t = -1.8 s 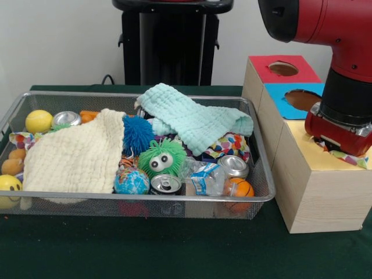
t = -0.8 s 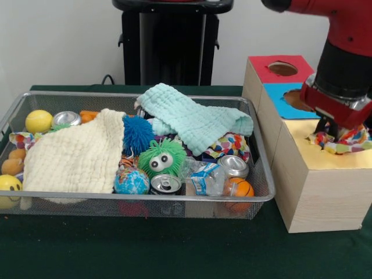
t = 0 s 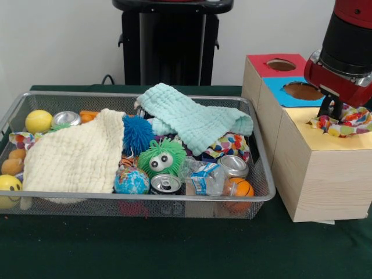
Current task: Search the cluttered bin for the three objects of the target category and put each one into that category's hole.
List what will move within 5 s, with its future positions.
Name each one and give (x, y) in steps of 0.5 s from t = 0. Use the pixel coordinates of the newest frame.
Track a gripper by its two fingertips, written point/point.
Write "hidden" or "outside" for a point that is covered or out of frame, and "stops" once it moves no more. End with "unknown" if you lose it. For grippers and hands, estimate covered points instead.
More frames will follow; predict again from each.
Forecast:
polka-dot crumpled paper: (341, 123) (341, 126) (341, 129) (341, 132) (341, 133) (341, 129) (338, 108) (334, 104) (333, 118) (332, 128) (333, 134)
wooden sorting box with three holes: (313, 139) (313, 141) (312, 143) (312, 144) (312, 145) (312, 143) (311, 131) (310, 134) (310, 148) stops
gripper: (319, 128)/(319, 128) (322, 132)/(319, 131) (324, 138)/(318, 134) (324, 139)/(317, 135) (316, 136)/(316, 136) (316, 135)/(316, 135) (313, 114)/(313, 114) (313, 89)/(313, 89) (311, 90)/(311, 90) (309, 110)/(309, 110) (307, 125)/(307, 125)

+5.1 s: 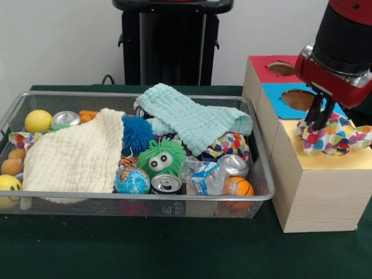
polka-dot crumpled paper: (334, 135) (350, 137) (348, 139) (346, 141) (344, 141) (344, 140) (343, 139) (343, 139) (343, 139) (340, 135) (337, 128)
gripper: (309, 126)/(309, 126) (342, 129)/(342, 129) (362, 139)/(362, 139) (358, 159)/(358, 159) (357, 157)/(357, 157) (360, 145)/(360, 145) (362, 138)/(362, 138) (361, 138)/(361, 138) (358, 134)/(358, 134) (334, 125)/(334, 125) (304, 121)/(304, 121)

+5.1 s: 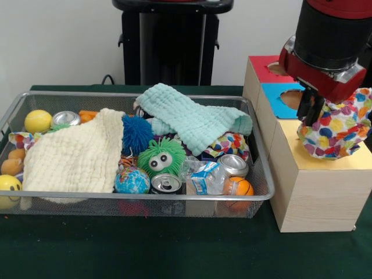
polka-dot crumpled paper: (335, 126) (328, 134) (324, 145) (327, 146) (329, 142) (335, 131) stops
gripper: (300, 122)/(300, 122) (293, 135)/(293, 135) (290, 155)/(280, 148) (295, 159)/(274, 145) (295, 156)/(274, 142) (305, 119)/(284, 104) (323, 101)/(300, 86) (326, 102)/(302, 87) (310, 97)/(310, 97) (314, 102)/(314, 102) (340, 102)/(340, 102)

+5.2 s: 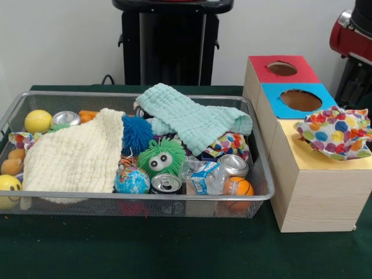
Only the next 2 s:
polka-dot crumpled paper: (337, 133) (336, 134) (327, 144) (324, 145) (323, 146)
gripper: (337, 102)/(337, 102) (343, 108)/(343, 108) (323, 140)/(323, 140) (312, 146)/(312, 146) (311, 150)/(311, 150)

